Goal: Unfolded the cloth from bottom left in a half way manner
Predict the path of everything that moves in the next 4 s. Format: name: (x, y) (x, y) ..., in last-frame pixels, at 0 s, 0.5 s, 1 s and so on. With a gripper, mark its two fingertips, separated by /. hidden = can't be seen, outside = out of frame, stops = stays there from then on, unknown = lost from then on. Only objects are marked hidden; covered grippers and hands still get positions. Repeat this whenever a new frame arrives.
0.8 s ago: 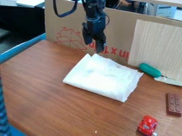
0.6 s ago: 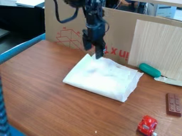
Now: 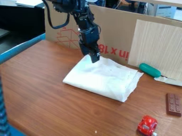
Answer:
white cloth: (103, 78) (103, 78) (103, 78) (103, 78) (103, 78) (103, 78) (103, 80) (99, 84) (94, 89)
black robot gripper: (86, 55)/(95, 62) (84, 55)/(92, 62) (83, 56)/(91, 63) (84, 58)/(90, 63) (86, 59)/(89, 62) (91, 64)/(93, 65) (86, 83)/(90, 82) (62, 92)/(74, 89) (39, 101)/(57, 97)

